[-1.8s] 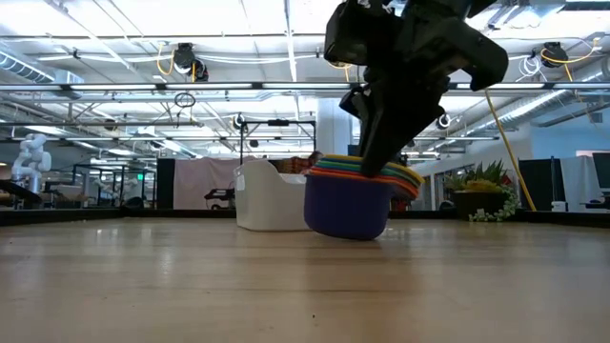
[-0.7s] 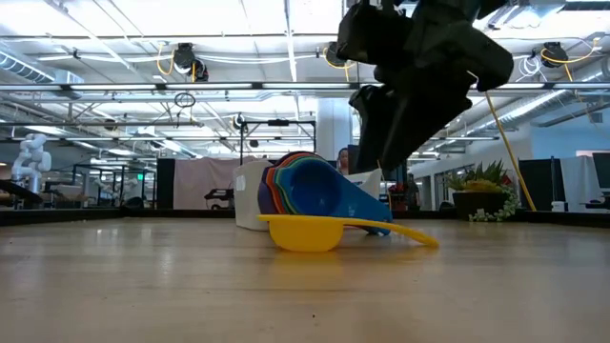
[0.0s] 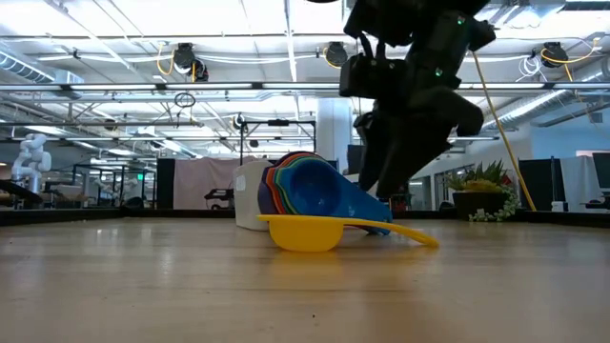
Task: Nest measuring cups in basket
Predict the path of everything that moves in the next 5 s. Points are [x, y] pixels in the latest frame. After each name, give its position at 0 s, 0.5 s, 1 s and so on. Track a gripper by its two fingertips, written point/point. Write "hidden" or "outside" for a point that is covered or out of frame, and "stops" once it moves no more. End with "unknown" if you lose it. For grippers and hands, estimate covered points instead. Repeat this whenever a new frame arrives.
multicolored measuring cup stack: [315, 194] [314, 194] [318, 189] [344, 166] [363, 175] [379, 192] [377, 197] [371, 198] stops
white plastic basket: [305, 197] [291, 198] [278, 198] [266, 200] stops
robot's right gripper: [383, 192]/[366, 188] [366, 209]/[354, 206] [379, 227]/[375, 227] [417, 179]/[412, 185] [445, 159]/[442, 168] [441, 180]/[437, 198] [430, 147]/[421, 180] [450, 170]/[438, 191] [450, 97]/[429, 108] [460, 149]/[412, 152] [345, 141]/[315, 143]

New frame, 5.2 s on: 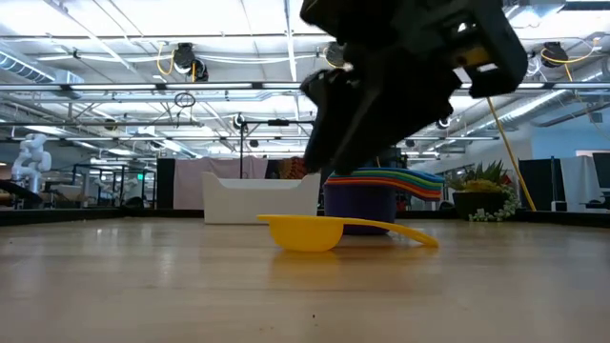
yellow measuring cup: [332, 232] [332, 232] [330, 232] [338, 229] [331, 103] [362, 133] [371, 145] [378, 164] [384, 171] stops
robot's right gripper: [338, 159]/[311, 159] [341, 205]/[313, 201] [334, 223]/[310, 217] [326, 233]/[321, 231] [304, 67]/[304, 66] [337, 129]/[337, 129] [353, 151]/[353, 151] [348, 157]/[347, 159] [359, 156]/[355, 159] [389, 111]/[385, 114] [439, 171]/[433, 171]

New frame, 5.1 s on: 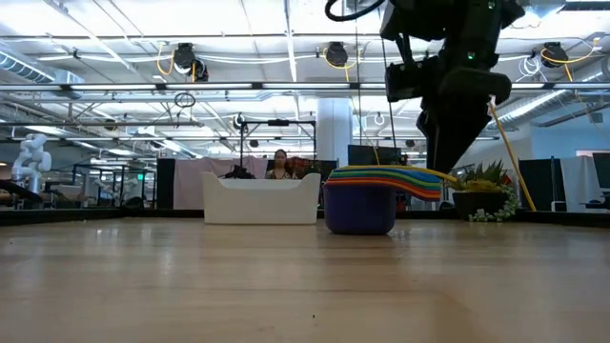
yellow measuring cup: [387, 174] [383, 172] [380, 171] [380, 171] [380, 171] [380, 172] [378, 172] stops
robot's right gripper: [438, 174]/[432, 175] [436, 170]/[429, 173] [423, 165]/[418, 169] [422, 150]/[416, 157] [414, 22]/[397, 59] [371, 100]/[369, 102] [369, 193]/[369, 193] [394, 214]/[394, 214] [402, 186]/[402, 186] [405, 189]/[405, 189] [414, 138]/[414, 138]

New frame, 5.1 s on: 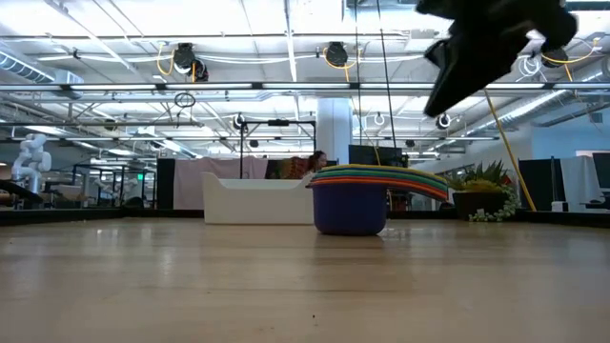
yellow measuring cup: [374, 171] [374, 171] [374, 171] [374, 171] [374, 171] [373, 171] [370, 171] [369, 171] [376, 173] [367, 155] [346, 124]
multicolored measuring cup stack: [364, 198] [364, 198] [364, 198] [364, 198] [364, 198] [364, 198] [361, 198] [359, 198] [360, 195] [349, 174] [330, 140]
robot's right gripper: [423, 116]/[423, 116] [445, 100]/[426, 110] [427, 162]/[408, 178] [416, 176]/[399, 188] [433, 196]/[409, 201] [424, 195]/[402, 201] [418, 195]/[403, 200] [415, 198]/[406, 201] [414, 212]/[405, 212] [417, 211]/[407, 211] [386, 168]/[378, 171]

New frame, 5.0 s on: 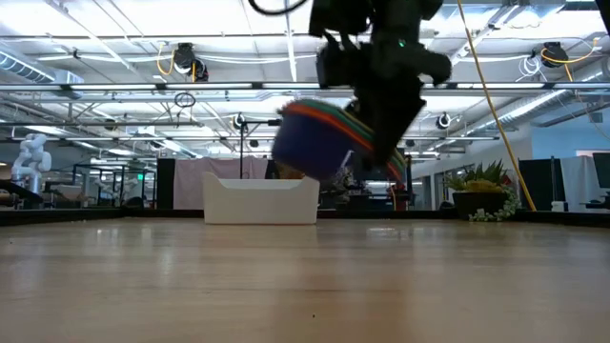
yellow measuring cup: [346, 124] [296, 94] [289, 111] [282, 127] [274, 143] [285, 162] [294, 168] [303, 159] [316, 149] [331, 168] [330, 170]
multicolored measuring cup stack: [330, 140] [285, 105] [279, 120] [272, 136] [266, 152] [276, 172] [286, 183] [294, 178] [306, 173] [321, 192] [322, 193]
white plastic basket: [261, 200] [261, 200] [261, 200] [261, 200] [261, 200] [270, 200] [283, 200] [292, 200] [303, 199] [324, 199] [325, 199]
robot's right gripper: [386, 168]/[378, 171] [325, 133]/[322, 135] [298, 135]/[298, 134] [280, 161]/[280, 159] [297, 170]/[296, 169] [307, 188]/[306, 187] [332, 205]/[328, 205] [347, 203]/[340, 204] [357, 183]/[353, 184] [380, 202]/[374, 202] [385, 205]/[374, 203]

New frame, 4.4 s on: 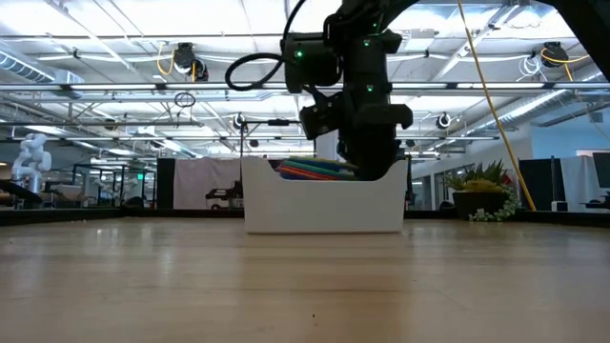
robot's right gripper: [378, 198]/[373, 199] [385, 205]/[374, 203] [371, 175]/[363, 177] [370, 153]/[362, 157] [359, 135]/[355, 130] [362, 168]/[360, 163] [375, 177]/[371, 173] [379, 177]/[374, 173] [384, 142]/[381, 137] [423, 26]/[417, 40] [475, 24]/[472, 29]

